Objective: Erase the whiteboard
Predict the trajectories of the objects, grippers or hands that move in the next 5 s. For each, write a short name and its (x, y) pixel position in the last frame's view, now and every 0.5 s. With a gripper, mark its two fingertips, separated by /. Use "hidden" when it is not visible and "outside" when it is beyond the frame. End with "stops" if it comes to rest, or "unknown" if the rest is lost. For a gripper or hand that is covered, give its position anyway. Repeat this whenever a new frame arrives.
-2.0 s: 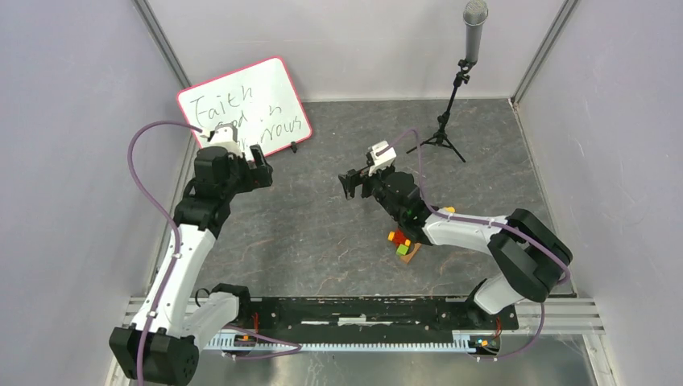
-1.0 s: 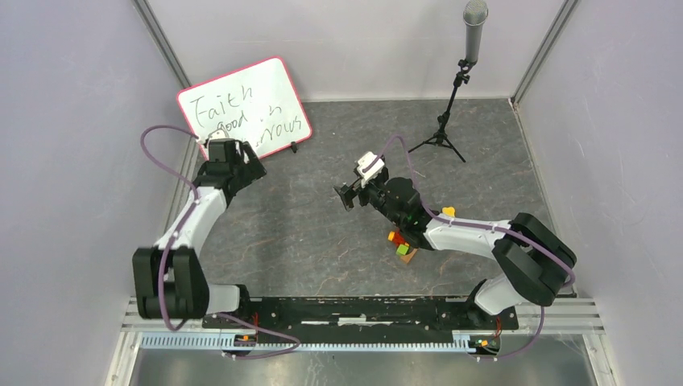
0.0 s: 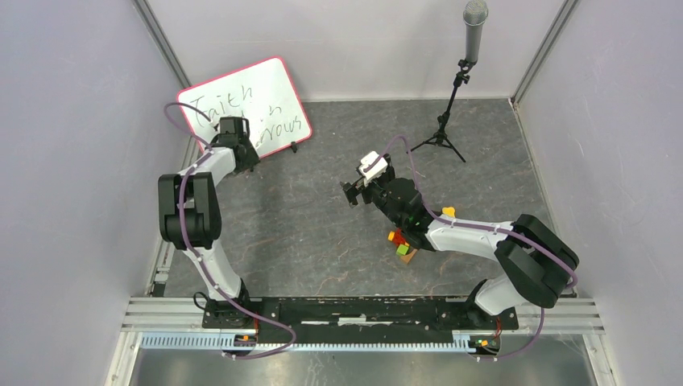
red-framed whiteboard: (245, 115) (245, 115) (249, 119) (256, 125) (268, 150) (281, 163) (289, 166) stops
robot's left gripper: (242, 167)/(253, 161) (245, 166)/(252, 163) (249, 166)/(252, 165) (263, 176)/(267, 175) (276, 206)/(279, 204) (293, 215)/(296, 213) (295, 213)/(316, 203) (247, 122)/(274, 108) (238, 123)/(264, 109) (233, 136)/(262, 125) (231, 137)/(259, 127)
robot's right gripper: (341, 182)/(366, 163) (341, 182)/(366, 163) (341, 183)/(366, 164) (343, 183)/(368, 164) (344, 183)/(370, 165) (349, 184)/(375, 166) (356, 182)/(382, 166) (337, 196)/(361, 180) (304, 226)/(323, 208) (294, 229)/(308, 215) (300, 223)/(309, 216)

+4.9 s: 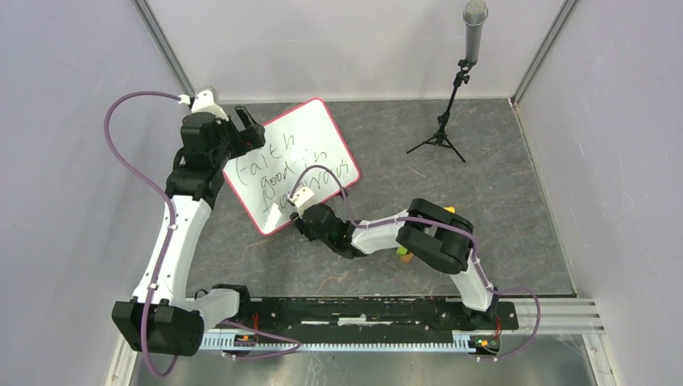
yellow eraser: (450, 219) hidden (450, 219) (450, 219) (450, 219) (450, 219) (450, 219) (426, 202) (355, 161) (310, 136) (301, 135)
robot's left gripper: (231, 137)/(260, 126) (231, 137)/(260, 127) (255, 138)/(284, 132) (261, 137)/(290, 133) (262, 137)/(290, 132) (262, 137)/(290, 132) (262, 137)/(291, 133) (263, 138)/(292, 133) (255, 126)/(284, 119) (239, 119)/(261, 107) (249, 123)/(265, 114)
robot's right gripper: (300, 223)/(309, 216) (318, 218)/(332, 210) (352, 214)/(375, 200) (421, 196)/(447, 194) (444, 212)/(465, 214) (444, 215)/(457, 216) (443, 216)/(453, 216) (426, 202)/(433, 202) (338, 151)/(345, 149) (303, 130)/(309, 127) (291, 133)/(297, 129)

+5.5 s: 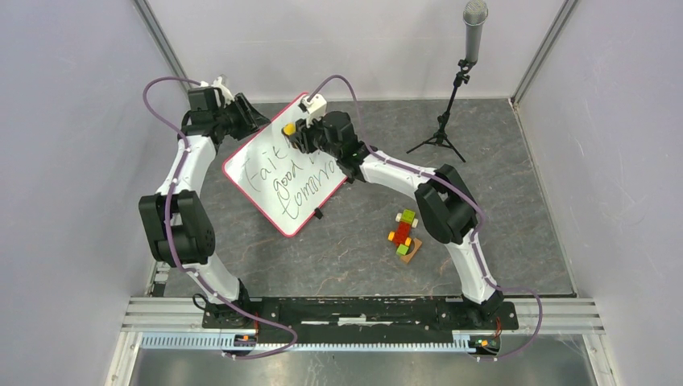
yellow eraser: (292, 134) (282, 142) (270, 150) (285, 141) (305, 128) (294, 135) (274, 148) (264, 172) (292, 157) (279, 161) (254, 169)
robot's right gripper: (290, 137)/(297, 132) (284, 141)/(291, 135) (267, 153)/(274, 147) (272, 149)/(280, 143) (303, 129)/(310, 126) (307, 130)/(314, 128) (271, 151)/(278, 146) (263, 175)/(270, 168) (293, 158)/(300, 154) (279, 163)/(286, 157) (253, 170)/(260, 162)

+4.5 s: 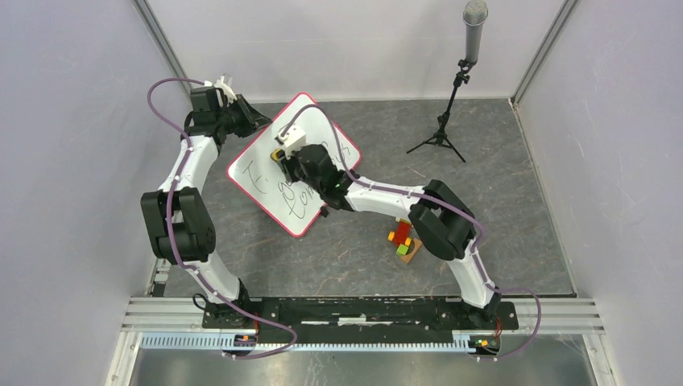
yellow eraser: (279, 161) (253, 169) (251, 174) (252, 183) (263, 193) (274, 178) (266, 177) (262, 180) (262, 168) (253, 165) (249, 165)
robot's right gripper: (278, 163)/(285, 158) (253, 170)/(259, 162) (249, 173)/(254, 164) (247, 180)/(250, 171) (264, 196)/(266, 187) (286, 178)/(291, 171) (262, 178)/(266, 170) (273, 179)/(279, 172) (274, 163)/(280, 156) (248, 169)/(253, 159) (240, 176)/(244, 166)

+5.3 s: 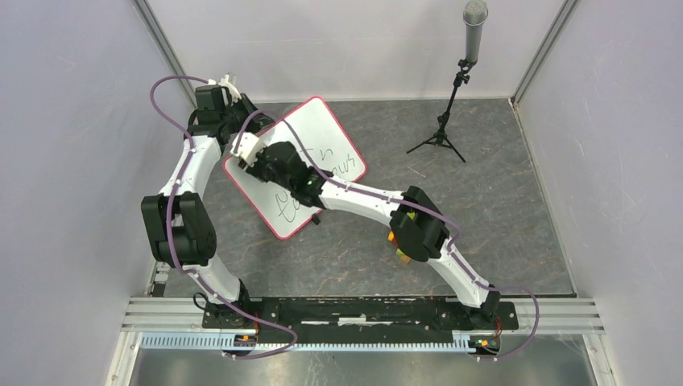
red-framed whiteboard: (297, 167) (297, 171) (297, 171) (297, 171) (297, 171) (298, 171) (299, 173) (301, 176) (301, 178) (303, 183) (304, 186)
yellow eraser: (248, 164) (268, 151) (288, 151) (287, 148) (294, 153) (300, 157) (306, 160) (311, 162) (312, 163) (311, 170) (312, 174)
robot's left gripper: (273, 121)/(273, 121) (275, 123)/(276, 122) (274, 123)/(279, 120) (275, 123)/(281, 119) (274, 124)/(285, 117) (276, 124)/(284, 119) (279, 126)/(284, 124) (277, 132)/(284, 129) (278, 133)/(286, 130) (276, 140)/(280, 138) (276, 143)/(283, 141)
robot's right gripper: (249, 162)/(255, 152) (270, 148)/(278, 140) (292, 160)/(309, 144) (285, 149)/(296, 137) (288, 150)/(295, 142) (295, 156)/(302, 149) (306, 160)/(315, 151) (308, 161)/(316, 155) (310, 162)/(317, 155) (309, 167)/(316, 160) (301, 178)/(308, 171)

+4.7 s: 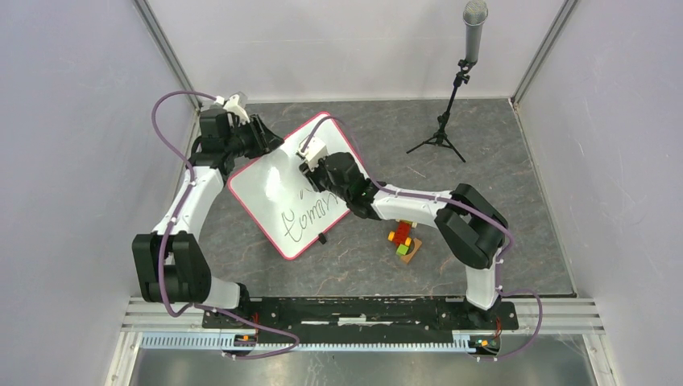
yellow eraser: (308, 174) (314, 174) (321, 175) (324, 175) (316, 182) (309, 188) (326, 174) (317, 172) (320, 166) (340, 162) (346, 161)
robot's right gripper: (304, 173)/(310, 166) (291, 189)/(297, 182) (310, 181)/(318, 176) (320, 174)/(328, 172) (285, 202)/(292, 197) (304, 185)/(312, 181) (331, 165)/(340, 164) (312, 169)/(320, 166) (308, 167)/(316, 163) (339, 158)/(353, 155) (342, 163)/(356, 159)

